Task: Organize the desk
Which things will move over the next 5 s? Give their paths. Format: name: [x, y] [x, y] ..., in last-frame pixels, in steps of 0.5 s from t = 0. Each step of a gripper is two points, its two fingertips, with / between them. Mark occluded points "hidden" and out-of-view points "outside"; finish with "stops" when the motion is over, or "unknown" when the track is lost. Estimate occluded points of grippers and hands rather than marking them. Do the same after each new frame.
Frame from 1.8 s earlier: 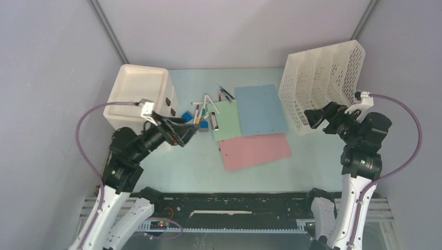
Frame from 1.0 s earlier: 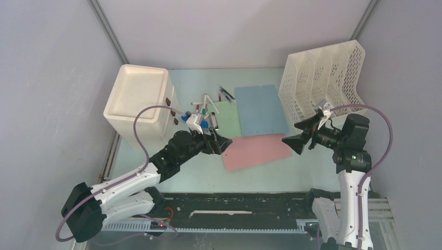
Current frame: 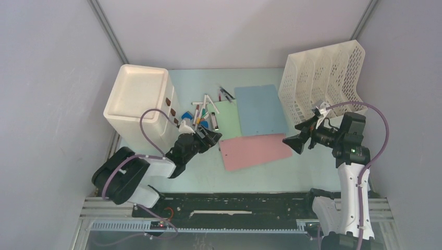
green clipboard: [241, 117] [241, 117] [241, 117] [241, 118] [238, 119] [234, 122] [229, 124] [223, 126] [218, 130] [218, 143] [222, 156]
robot's left gripper: [211, 140]/[220, 133] [214, 141]/[219, 135] [214, 138]/[217, 135] [216, 136]/[216, 136] [213, 138]/[213, 138] [212, 136]/[212, 136] [205, 139]/[205, 139] [197, 138]/[197, 138] [191, 127]/[191, 127] [196, 124]/[196, 124] [194, 128]/[201, 131]
robot's right gripper: [283, 139]/[294, 126] [284, 139]/[295, 126] [285, 137]/[296, 127] [288, 137]/[298, 127] [286, 138]/[296, 127] [278, 144]/[287, 130] [274, 147]/[281, 133] [268, 152]/[274, 135] [260, 147]/[264, 127] [252, 144]/[255, 128] [241, 135]/[243, 122]

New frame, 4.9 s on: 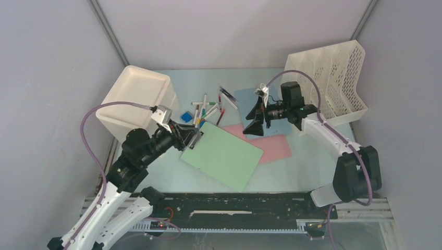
green clipboard: [222, 156] [222, 156] [222, 156] [222, 156] [222, 155] [222, 155] [221, 151] [224, 135] [230, 132] [230, 135] [225, 136]
robot's left gripper: [196, 126]/[199, 128] [194, 157]/[205, 154] [192, 164]/[202, 155] [191, 164]/[201, 154] [191, 166]/[200, 155] [195, 159]/[200, 152] [197, 150]/[197, 150] [204, 131]/[204, 131] [219, 125]/[219, 125] [223, 123]/[223, 123] [226, 122]/[226, 122]
robot's right gripper: [243, 132]/[245, 119] [236, 146]/[236, 146] [241, 142]/[241, 142] [241, 142]/[241, 142] [241, 142]/[241, 142] [240, 142]/[240, 142] [236, 141]/[238, 138] [257, 126]/[258, 112] [264, 128]/[265, 113] [269, 122]/[270, 108] [261, 127]/[260, 114]

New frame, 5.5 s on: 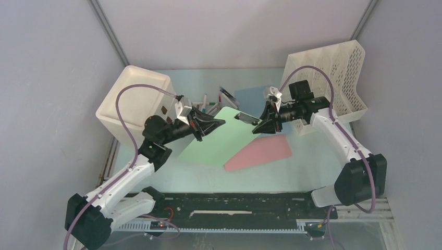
green clipboard: [220, 138] [236, 119] [269, 92] [309, 74] [318, 79] [326, 84] [329, 84] [325, 85] [317, 85] [311, 87] [304, 88]
robot's left gripper: [225, 120]/[225, 120] [200, 108]/[212, 121] [183, 114]/[200, 124] [185, 124]/[202, 135] [184, 124]/[201, 135] [184, 124]/[201, 135] [184, 124]/[201, 135] [184, 124]/[201, 135] [184, 124]/[201, 135] [185, 124]/[202, 136] [188, 125]/[204, 136]
robot's right gripper: [252, 131]/[252, 129] [265, 121]/[265, 121] [292, 109]/[292, 109] [333, 95]/[333, 95] [352, 103]/[352, 103] [347, 101]/[347, 101] [360, 102]/[360, 102] [342, 103]/[342, 103] [336, 91]/[336, 91] [324, 95]/[329, 93] [314, 97]/[331, 89]

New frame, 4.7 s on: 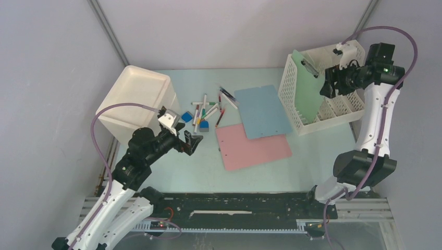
robot's left gripper: [186, 125]/[202, 136] [194, 127]/[209, 137] [206, 138]/[219, 138] [212, 136]/[225, 131] [219, 151]/[231, 144] [220, 159]/[231, 151] [222, 158]/[231, 152] [224, 158]/[227, 156] stops
robot's right gripper: [321, 93]/[335, 87] [293, 120]/[305, 108] [278, 130]/[284, 119] [258, 146]/[262, 132] [252, 152]/[256, 139] [251, 152]/[256, 139] [251, 153]/[256, 140] [250, 153]/[255, 141] [249, 156]/[252, 143] [242, 172]/[241, 152] [236, 172]/[234, 152]

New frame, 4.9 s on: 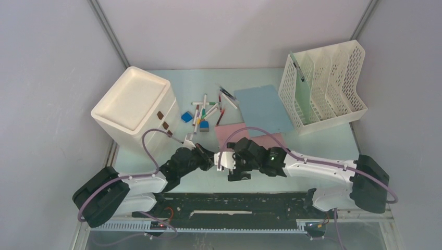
pink clipboard: [252, 143] [253, 142] [253, 141] [253, 140] [255, 136] [264, 142] [283, 119] [313, 83] [342, 50] [360, 39] [358, 51]
robot's left gripper: [224, 155]/[224, 155] [225, 154]/[225, 154] [223, 148]/[225, 145] [210, 140]/[219, 139] [208, 131]/[221, 137] [206, 127]/[220, 135] [206, 126]/[221, 135] [206, 127]/[220, 136] stops
robot's right gripper: [236, 172]/[235, 151] [234, 164]/[233, 156] [234, 157]/[234, 157] [242, 146]/[242, 146] [259, 137]/[259, 137] [273, 125]/[273, 125] [308, 99]/[308, 99] [346, 57]/[346, 57] [388, 13]/[388, 13] [398, 18]/[398, 18] [391, 33]/[391, 33]

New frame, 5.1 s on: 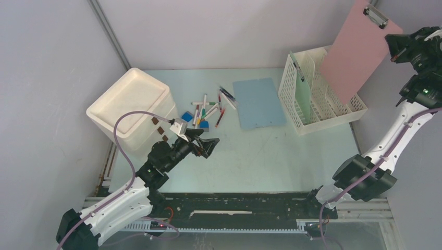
pink clipboard: [358, 52] [341, 62] [332, 71] [330, 77] [330, 86] [334, 84] stops
robot's left gripper: [204, 130]/[218, 138] [203, 132]/[218, 140] [203, 132]/[218, 140] [204, 132]/[218, 140] [206, 132]/[220, 140] [213, 132]/[226, 139] [219, 132]/[233, 136] [231, 129]/[243, 125] [238, 125]/[249, 117] [238, 128]/[247, 120] [240, 125]/[247, 117]
robot's right gripper: [389, 35]/[389, 35] [362, 47]/[362, 47] [351, 58]/[351, 58] [347, 66]/[347, 66] [340, 81]/[350, 78] [334, 96]/[356, 87] [314, 123]/[332, 113] [282, 146]/[292, 131] [280, 151]/[290, 137] stops

